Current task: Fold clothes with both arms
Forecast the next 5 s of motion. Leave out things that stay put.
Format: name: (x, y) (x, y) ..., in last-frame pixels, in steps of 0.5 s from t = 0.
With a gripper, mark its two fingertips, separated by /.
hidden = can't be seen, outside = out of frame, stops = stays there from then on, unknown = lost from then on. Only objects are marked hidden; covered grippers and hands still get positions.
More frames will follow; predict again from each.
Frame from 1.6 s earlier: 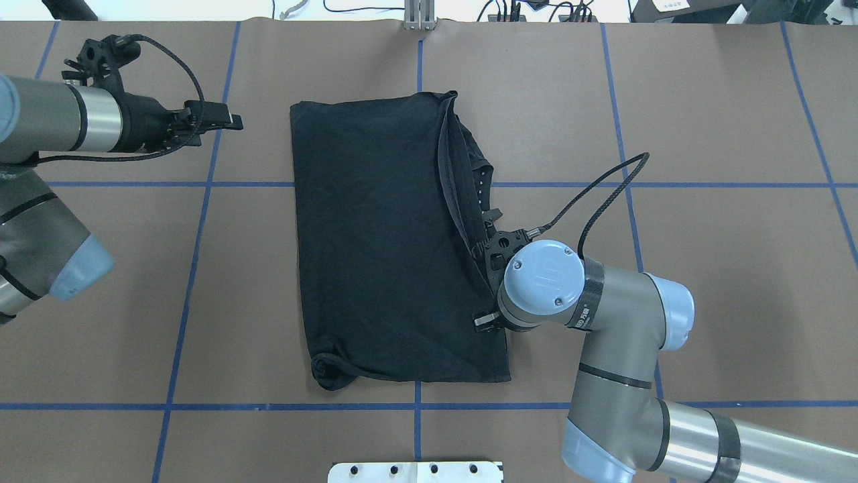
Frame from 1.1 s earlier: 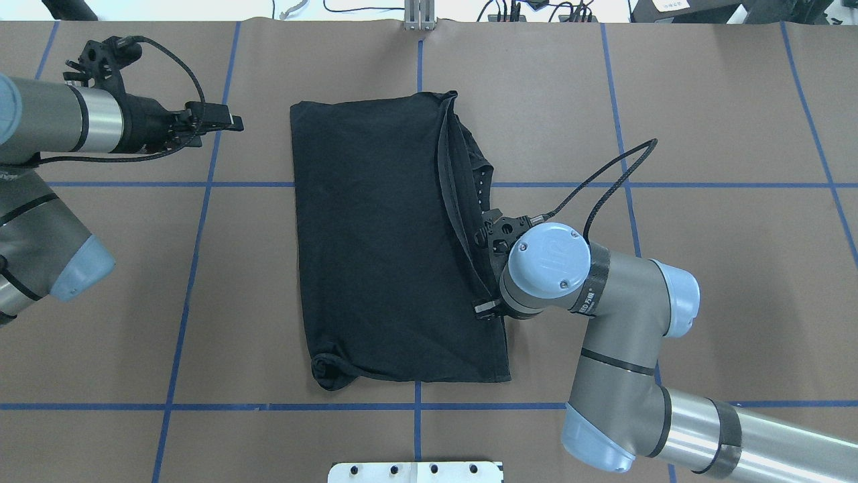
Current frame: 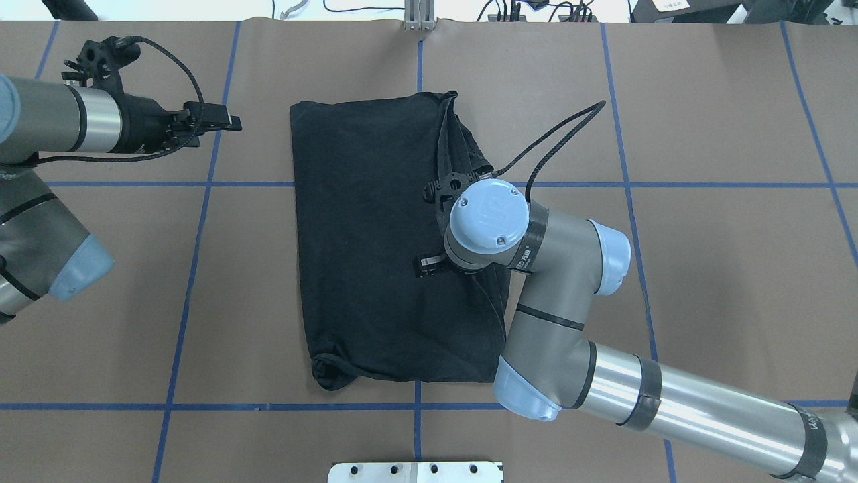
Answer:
robot's right gripper: (433, 271)/(481, 258) (432, 257)/(479, 245) (441, 248)/(487, 237) (457, 237)/(502, 227) (481, 222)/(526, 211) (493, 199)/(539, 189) (467, 171)/(513, 162) (448, 157)/(493, 147) (442, 152)/(486, 143) stops

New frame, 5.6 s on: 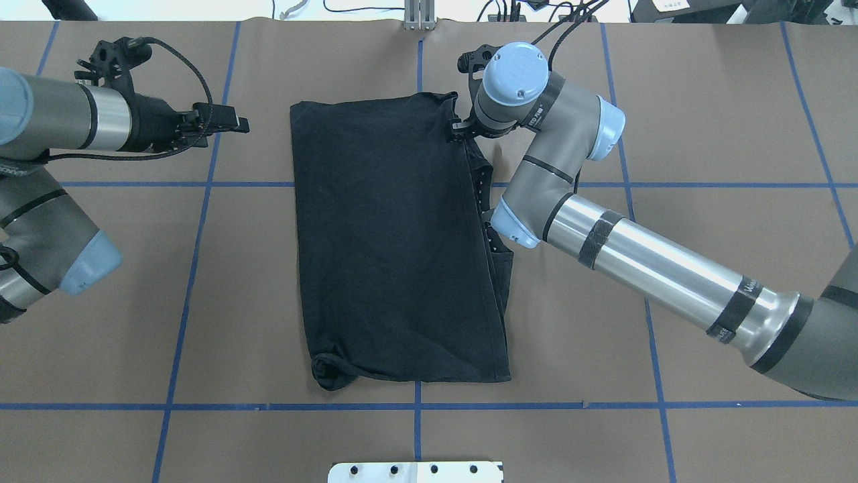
robot's left gripper: (208, 140)/(246, 127) (209, 140)/(247, 127) (211, 144)/(248, 127) (226, 188)/(259, 160) (226, 244)/(258, 214) (261, 314)/(292, 285) (291, 348)/(322, 322) (309, 347)/(338, 325) (311, 351)/(340, 329) (317, 364)/(345, 343) (325, 363)/(343, 351)
robot's right gripper: (461, 139)/(503, 131) (471, 132)/(513, 125) (463, 118)/(509, 113) (477, 136)/(526, 136) (489, 182)/(540, 192) (491, 231)/(543, 246) (483, 248)/(535, 263) stops

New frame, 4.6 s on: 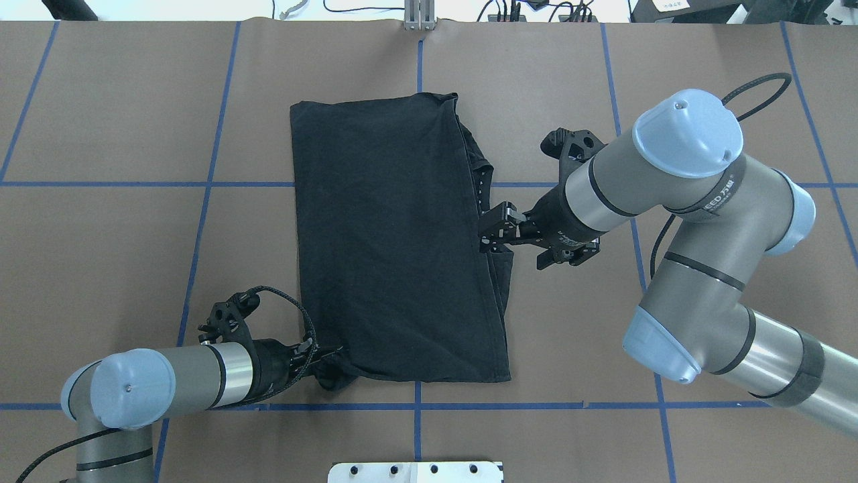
robot's left gripper: (318, 365)/(346, 345) (324, 363)/(342, 351) (333, 358)/(335, 356) stops
robot's right gripper: (483, 248)/(535, 263) (485, 249)/(537, 264) (481, 261)/(533, 279) (457, 326)/(508, 345) (463, 345)/(513, 361) (459, 340)/(508, 355) (459, 339)/(508, 354) (460, 347)/(509, 361) (463, 352)/(512, 367) (464, 355)/(509, 368) (468, 357)/(500, 366)

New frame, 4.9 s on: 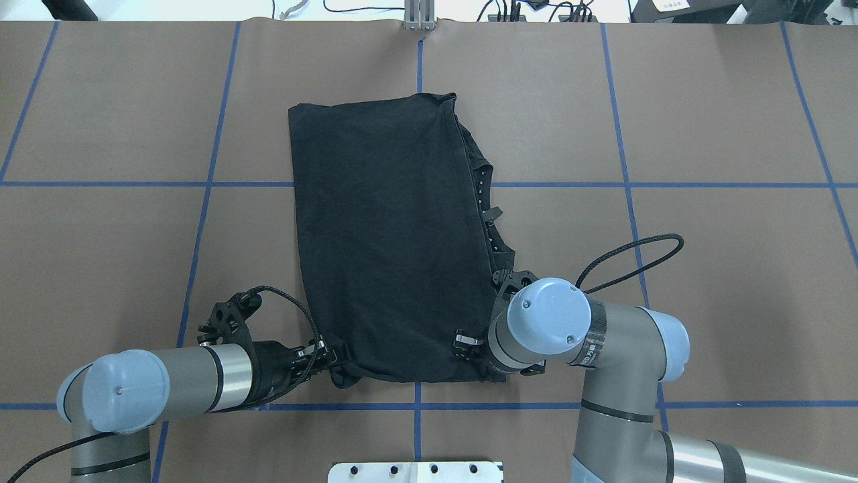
black t-shirt: (395, 241) (395, 241) (395, 241) (397, 247) (399, 254) (401, 262) stops
robot's right gripper: (468, 357)/(501, 366) (468, 357)/(497, 365) (480, 356)/(481, 357) (482, 356)/(483, 357) (483, 379)/(484, 380) (481, 394)/(482, 394) (486, 376)/(488, 377) (468, 360)/(506, 374) (459, 366)/(509, 384) (456, 370)/(504, 387) (459, 375)/(502, 390)

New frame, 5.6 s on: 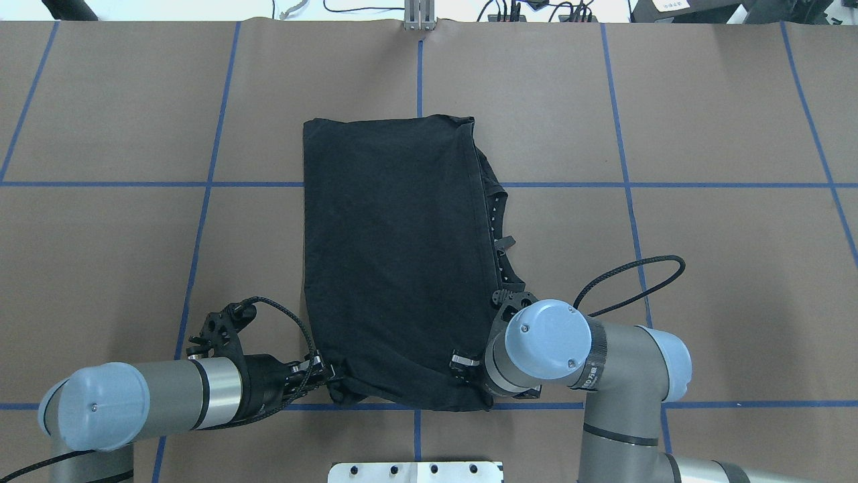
black t-shirt: (401, 263) (401, 263) (401, 263) (403, 271) (405, 279) (408, 297) (409, 297) (413, 273) (411, 249) (407, 227) (404, 205)
robot's left gripper: (338, 373)/(341, 371) (338, 373)/(341, 371) (339, 373)/(341, 371) (339, 373)/(342, 371) (340, 381)/(343, 380) (342, 410)/(345, 408) (343, 416)/(346, 414) (334, 351)/(337, 349) (338, 226)/(341, 224) (314, 155)/(316, 153) (319, 147)/(321, 145)
robot's right gripper: (464, 378)/(497, 389) (479, 378)/(480, 379) (478, 377)/(479, 377) (482, 380)/(483, 380) (484, 398)/(486, 398) (482, 427)/(483, 427) (482, 422)/(484, 422) (490, 338)/(491, 339) (489, 241)/(491, 242) (478, 178)/(479, 179) (473, 157)/(474, 158)

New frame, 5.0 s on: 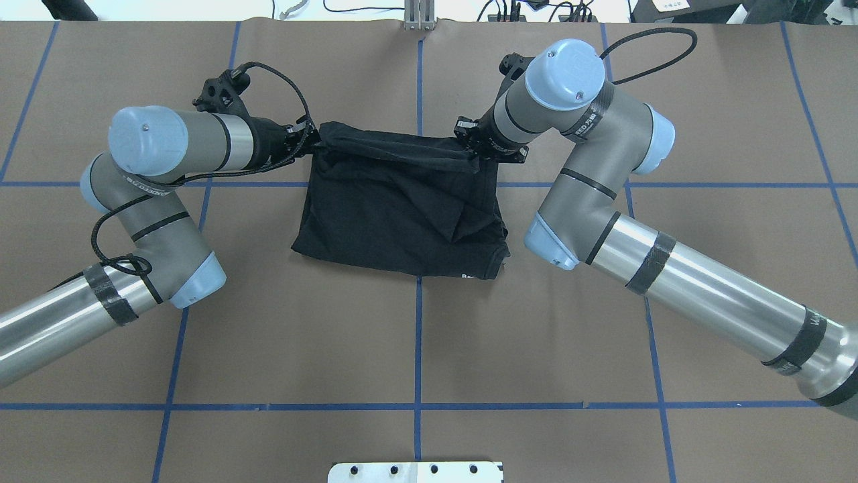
robot's left gripper: (319, 147)/(322, 145) (313, 141)/(335, 122) (289, 130)/(322, 101) (221, 109)/(257, 89) (85, 42)/(134, 47) outside/(52, 50) outside/(8, 77) outside outside outside outside
robot's right gripper: (473, 157)/(474, 157) (462, 140)/(485, 151) (454, 122)/(498, 142) (512, 98)/(561, 107) (623, 92)/(675, 85) (690, 98)/(743, 90) (757, 115)/(812, 107) (846, 148)/outside outside outside outside

